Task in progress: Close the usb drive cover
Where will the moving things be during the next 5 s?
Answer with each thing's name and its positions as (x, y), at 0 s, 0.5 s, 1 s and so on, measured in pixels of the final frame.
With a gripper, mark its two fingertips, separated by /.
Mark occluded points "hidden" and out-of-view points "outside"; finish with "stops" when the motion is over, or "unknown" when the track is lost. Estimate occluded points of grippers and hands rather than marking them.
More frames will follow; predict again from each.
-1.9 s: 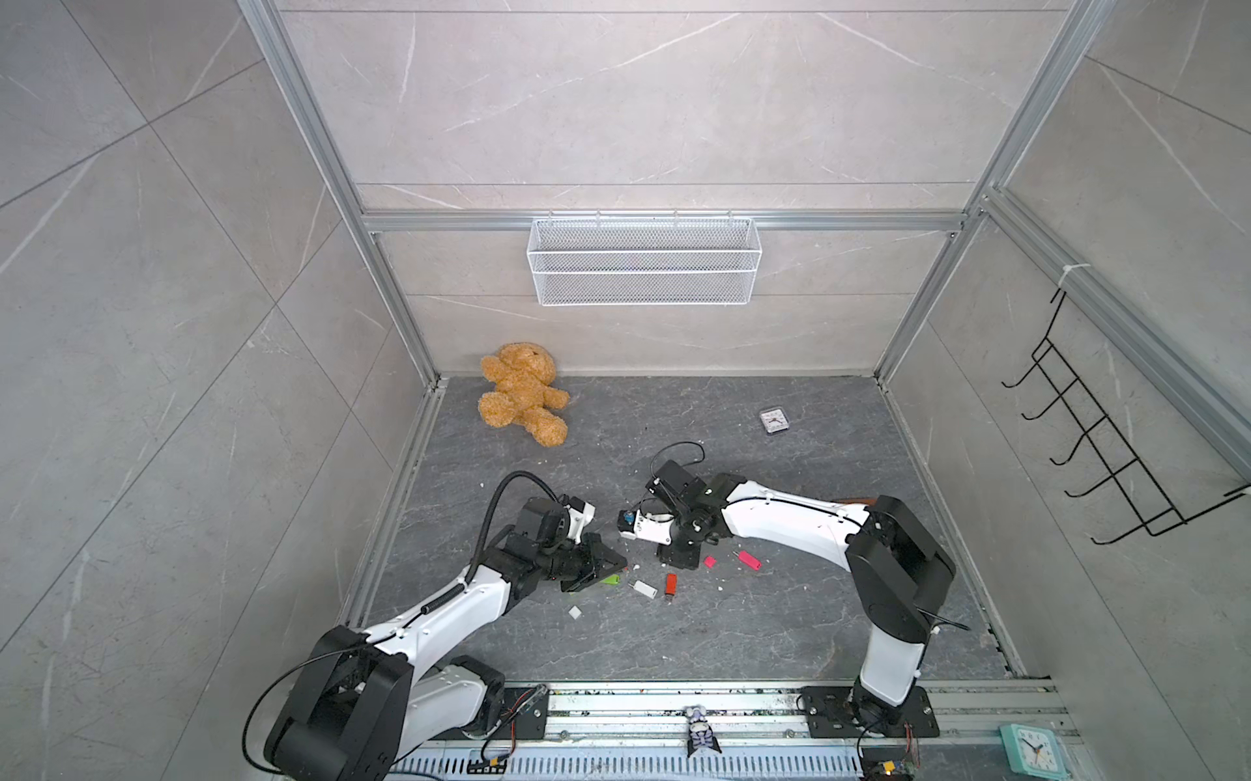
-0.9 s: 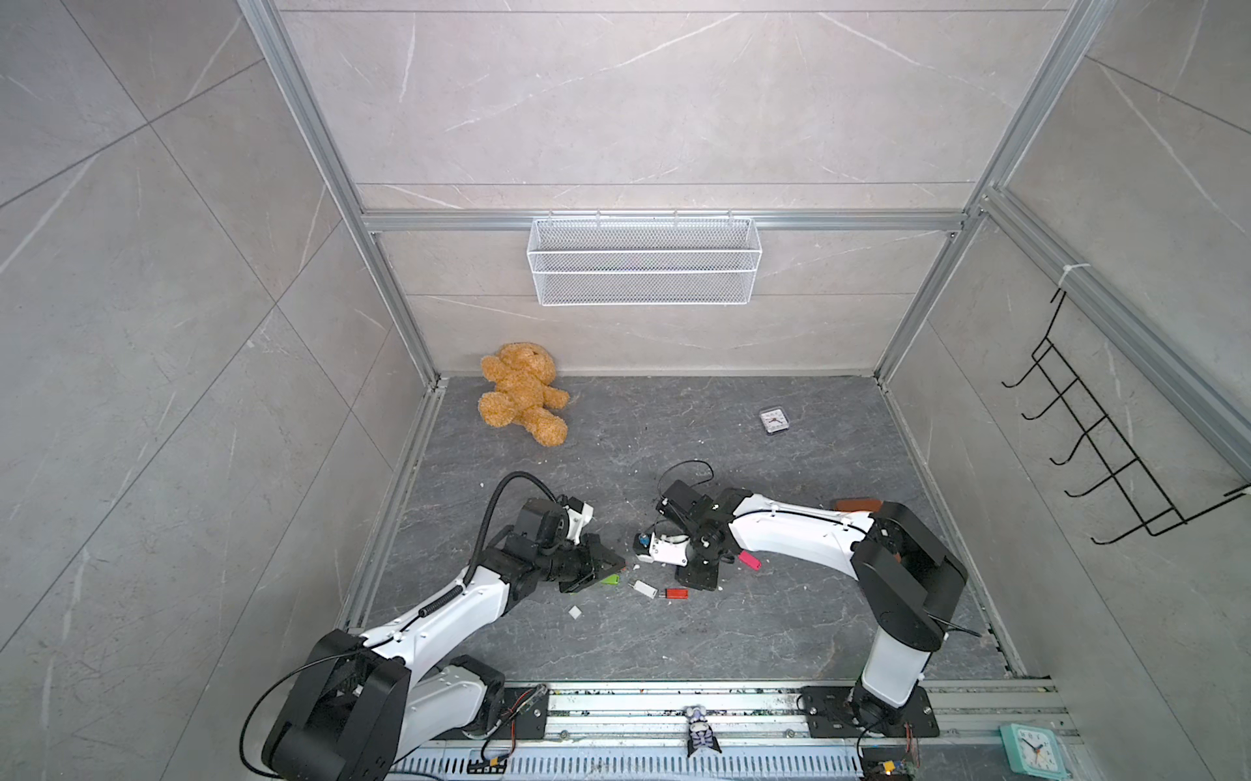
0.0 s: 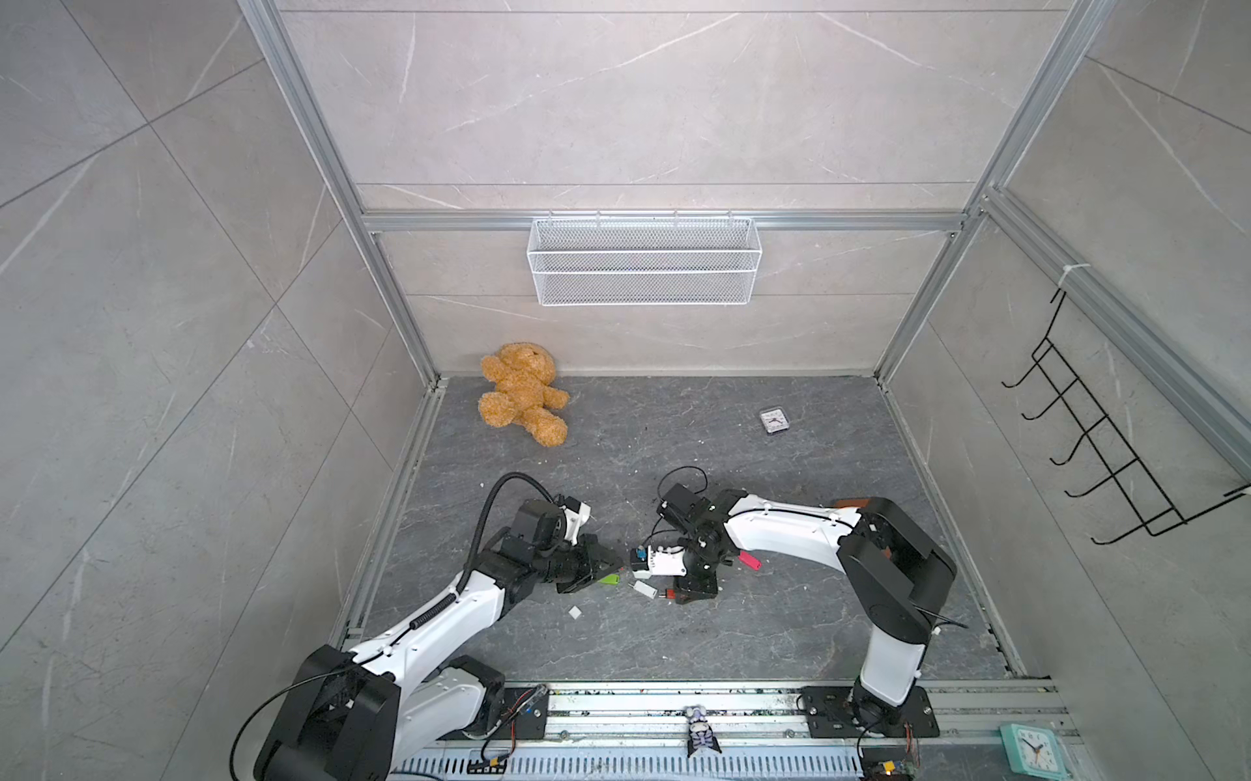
red usb drive: (676, 596) (676, 594) (672, 589) (667, 585) (652, 569) (645, 562) (642, 559) (641, 557) (643, 550) stops
robot's left gripper: (621, 564)/(623, 563) (620, 564)/(622, 563) (620, 564)/(622, 563) (622, 562)/(623, 561) (629, 553)/(631, 552) (631, 553)/(632, 552) (632, 554)/(634, 552) (635, 554)/(636, 553) (638, 547)/(640, 546) stops
robot's right gripper: (681, 602)/(680, 586) (681, 599)/(680, 585) (679, 600)/(678, 585) (675, 599)/(675, 591) (655, 572)/(657, 564) (648, 566)/(650, 559) (645, 564)/(647, 557) (643, 563)/(646, 556) (644, 556)/(646, 548) stops

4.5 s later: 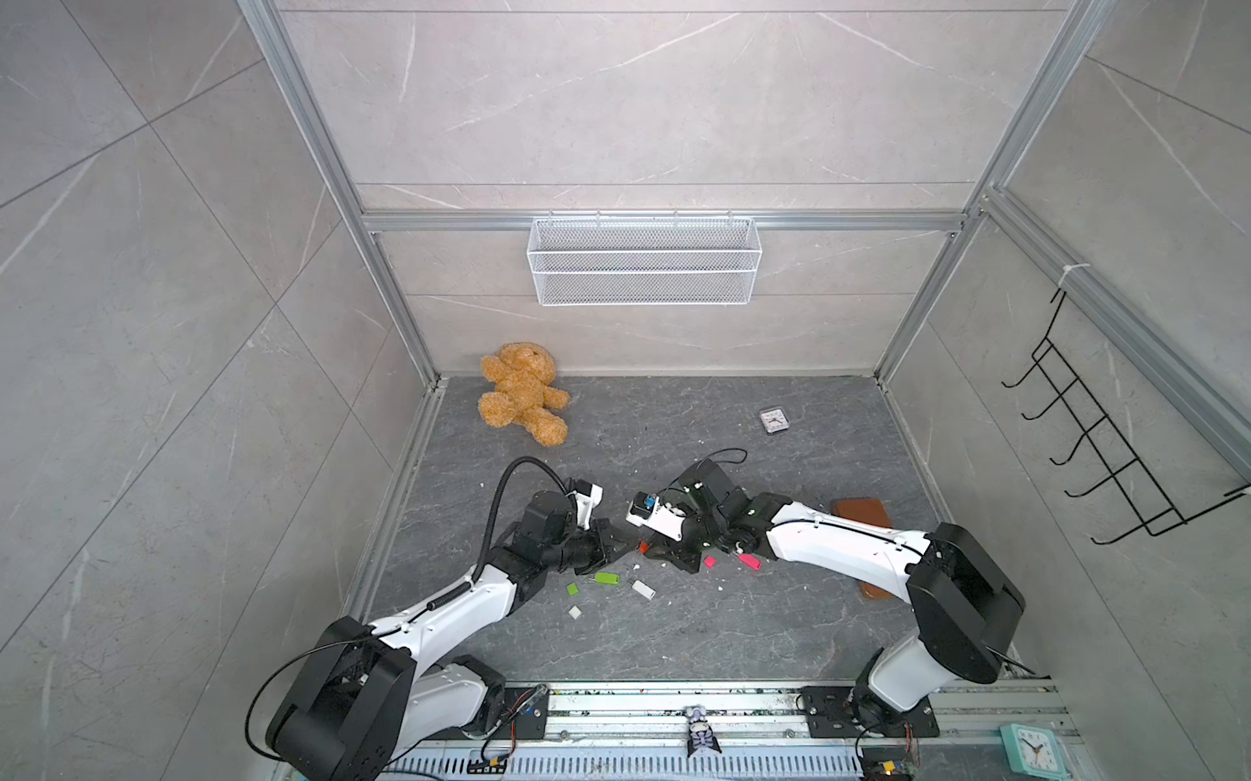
red usb drive: (645, 547) (644, 545) (644, 544) (640, 550) (631, 569) (623, 588) (620, 596) (618, 597) stops
translucent usb cap: (637, 547) (636, 545) (636, 544) (632, 552) (623, 574) (613, 596) stops
robot's left gripper: (639, 546)/(640, 545) (638, 540)/(640, 539) (639, 545)/(641, 544) (638, 542)/(644, 540) (618, 547)/(640, 538) (598, 537)/(621, 526) (569, 545)/(592, 530) (555, 575)/(577, 556) (547, 579)/(569, 558) (544, 581)/(566, 560) (532, 570)/(552, 548)
robot's right gripper: (644, 553)/(646, 546) (641, 549)/(643, 543) (642, 552)/(644, 545) (640, 548)/(642, 541) (643, 533)/(644, 528) (651, 526)/(654, 516) (638, 562)/(639, 548) (625, 602)/(622, 586) (622, 606)/(617, 590) (632, 614)/(628, 599) (605, 604)/(601, 587)

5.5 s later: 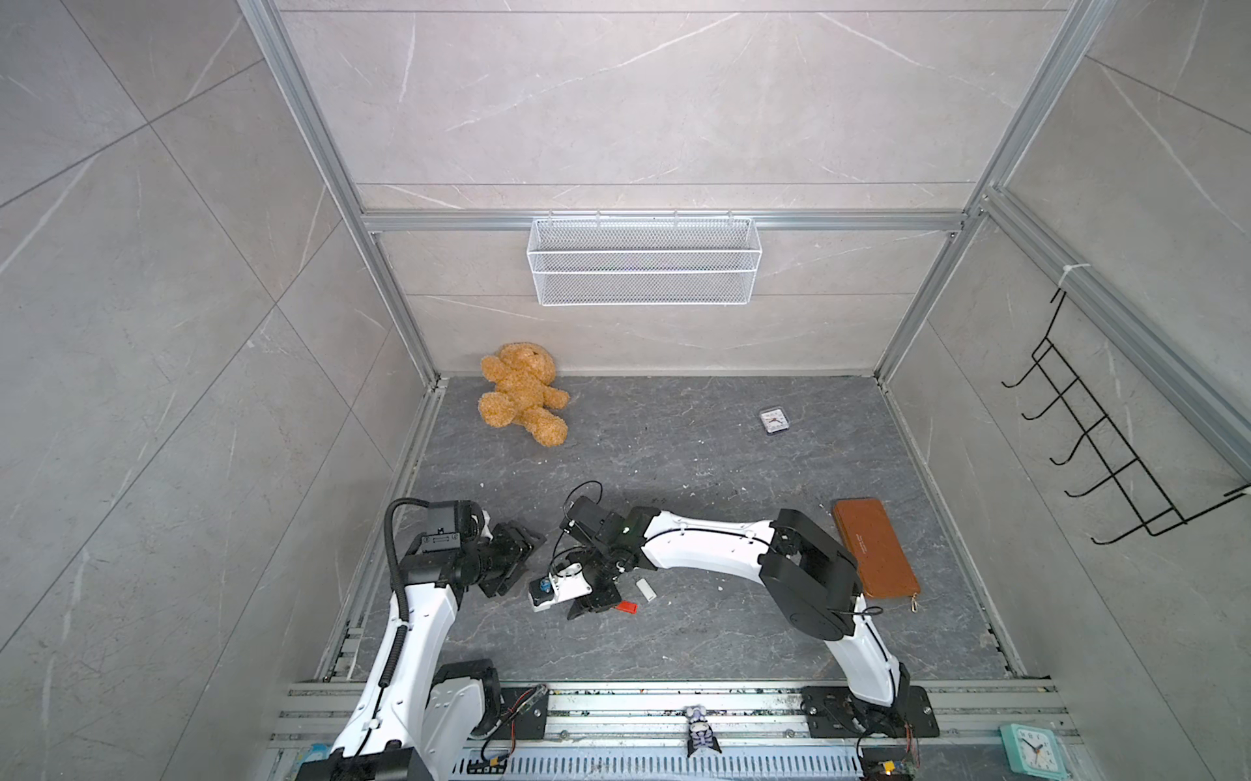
white usb cap: hidden hidden hidden hidden hidden hidden (590, 588) (593, 562) (589, 557) stops
robot's left gripper: (530, 562)/(546, 537) (533, 561)/(549, 537) (534, 562)/(550, 538) (535, 562)/(550, 538) (535, 562)/(550, 538) (536, 564)/(551, 540) (555, 560)/(564, 541) (584, 557)/(590, 546) stops
robot's right gripper: (571, 617)/(564, 600) (575, 623)/(567, 606) (578, 623)/(569, 606) (578, 620)/(571, 607) (581, 621)/(574, 608) (581, 618)/(577, 610) (598, 581)/(597, 572) (593, 564)/(593, 555) (592, 560)/(592, 552) (592, 559)/(593, 546) (635, 566)/(639, 550)

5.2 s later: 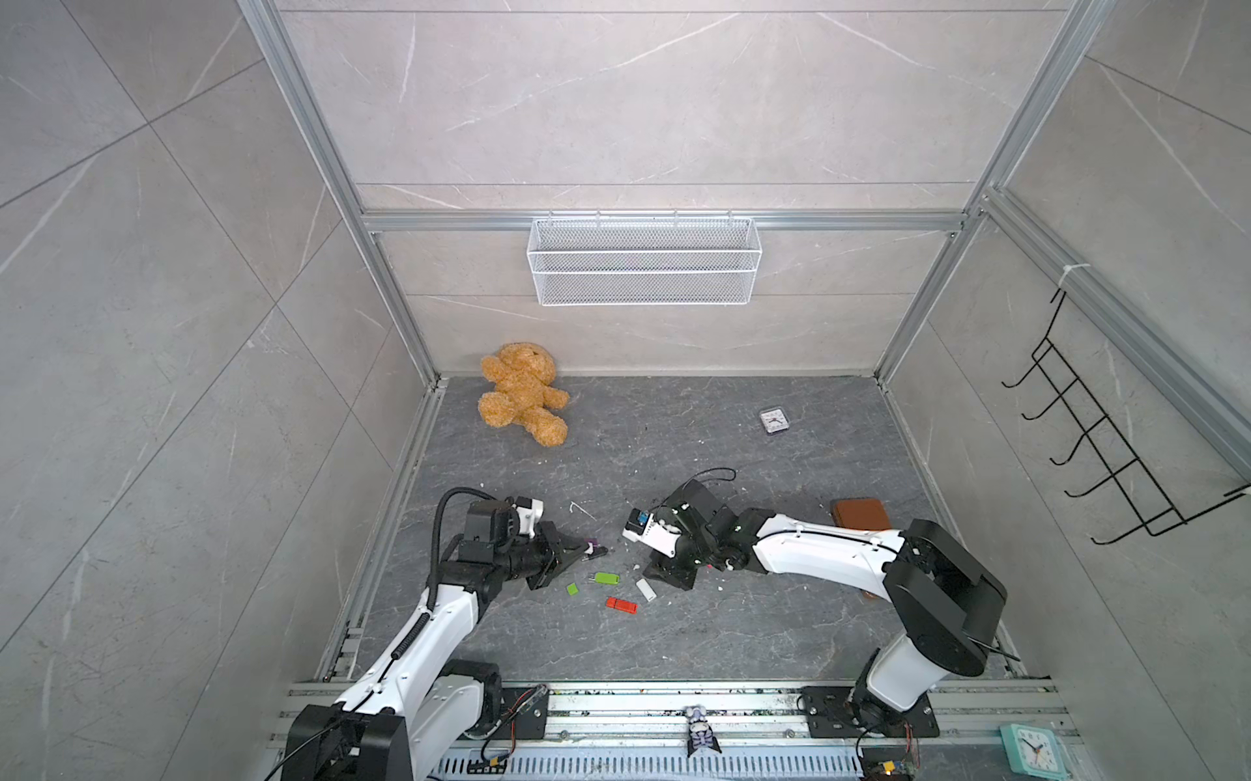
white usb drive: (645, 590) (645, 590) hidden hidden hidden hidden (629, 566) stops
white usb cap: (588, 549) (588, 549) (586, 547) (586, 547) (586, 547) (586, 547) (606, 552) (615, 553) stops
robot's left gripper: (588, 548)/(589, 546) (588, 546)/(589, 544) (586, 544)/(587, 542) (586, 544)/(587, 543) (586, 544)/(587, 543) (587, 544)/(587, 543) (604, 550)/(605, 549) (615, 551)/(616, 549) stops

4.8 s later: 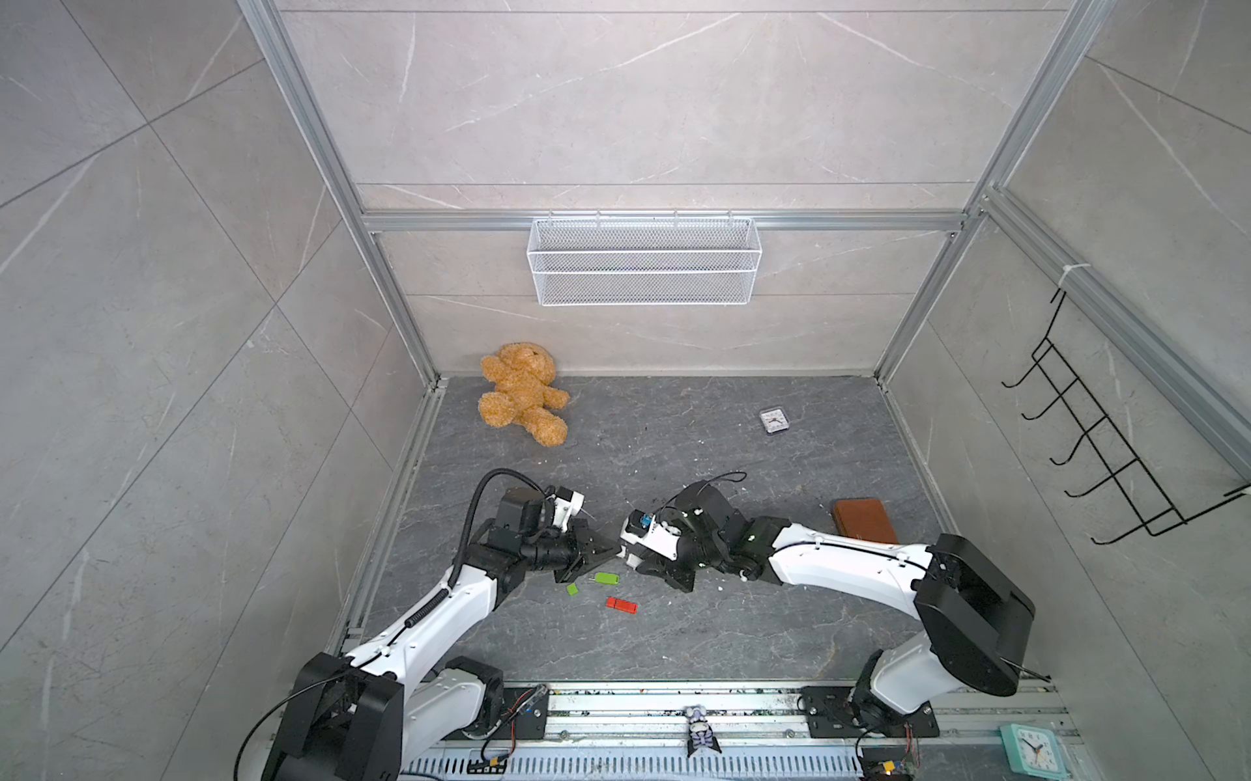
robot's left gripper: (620, 552)/(621, 551) (620, 553)/(621, 552) (622, 555)/(623, 554) (625, 551)/(626, 550) (625, 549)/(626, 548) (625, 548)/(626, 547) (625, 541)/(626, 540) (628, 545)/(629, 544) (620, 560)/(633, 549) (606, 563)/(623, 552) (568, 547)/(585, 534)

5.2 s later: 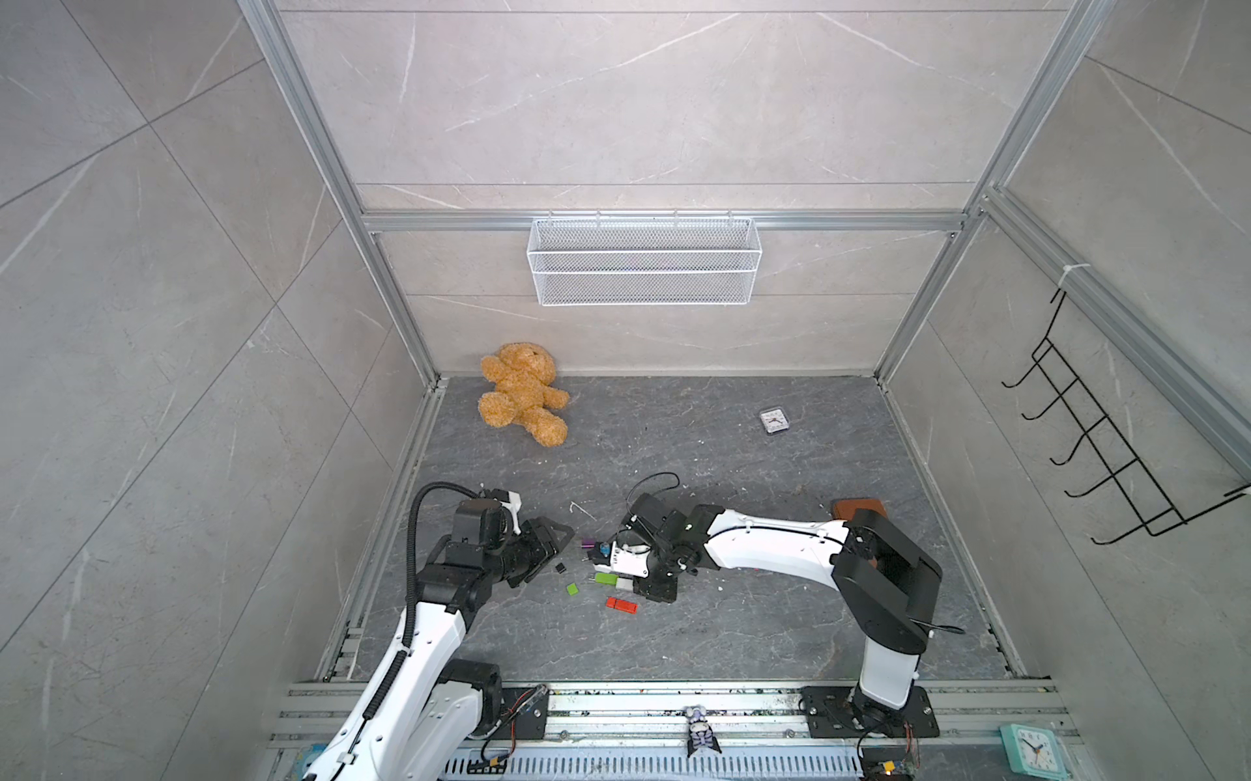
robot's left gripper: (559, 547)/(575, 532) (559, 553)/(574, 538) (559, 560)/(573, 544) (557, 562)/(571, 545) (551, 557)/(563, 538) (535, 545)/(545, 523) (535, 544)/(543, 522) (536, 550)/(544, 528) stops
robot's right gripper: (638, 591)/(639, 582) (639, 596)/(640, 587) (632, 600)/(633, 592) (628, 601)/(629, 588) (612, 601)/(611, 584) (573, 602)/(568, 585) (571, 598)/(565, 579) (576, 601)/(570, 583) (576, 597)/(570, 580) stops

